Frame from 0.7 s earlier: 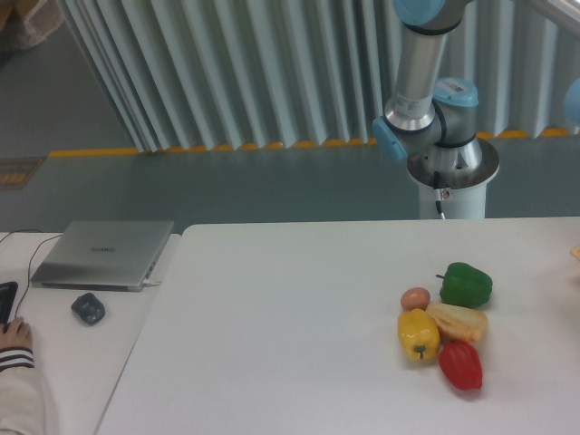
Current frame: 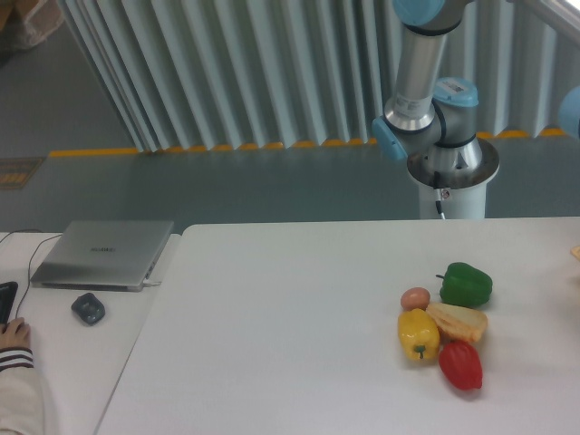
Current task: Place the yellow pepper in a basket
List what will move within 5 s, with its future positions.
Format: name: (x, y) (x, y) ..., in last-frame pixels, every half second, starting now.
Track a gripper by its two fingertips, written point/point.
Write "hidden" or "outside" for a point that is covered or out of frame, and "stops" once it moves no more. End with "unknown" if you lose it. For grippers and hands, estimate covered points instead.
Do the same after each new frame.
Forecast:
gripper: outside outside outside outside/(534, 314) (545, 303)/(487, 303) (469, 304)/(416, 306) (433, 322)/(384, 323) (435, 329)/(386, 329) (441, 335)/(392, 334) (433, 339)/(403, 338) (432, 334)/(407, 333)

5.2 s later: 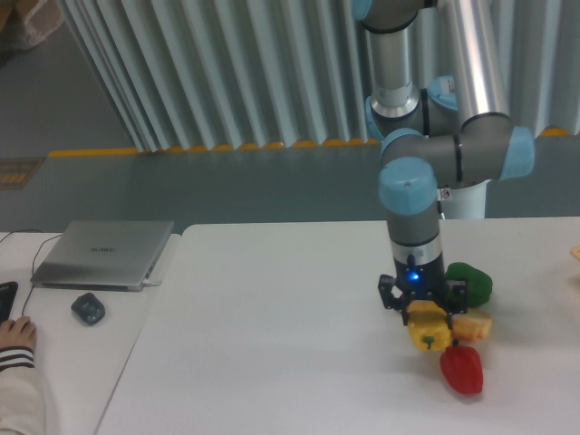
yellow bell pepper: (429, 325) (463, 295) (524, 283) (576, 276) hidden hidden hidden hidden hidden hidden hidden
gripper: (439, 328)/(415, 327) (473, 301)/(447, 296) (538, 288)/(511, 279) outside outside outside outside outside outside outside/(559, 278) outside/(559, 279)

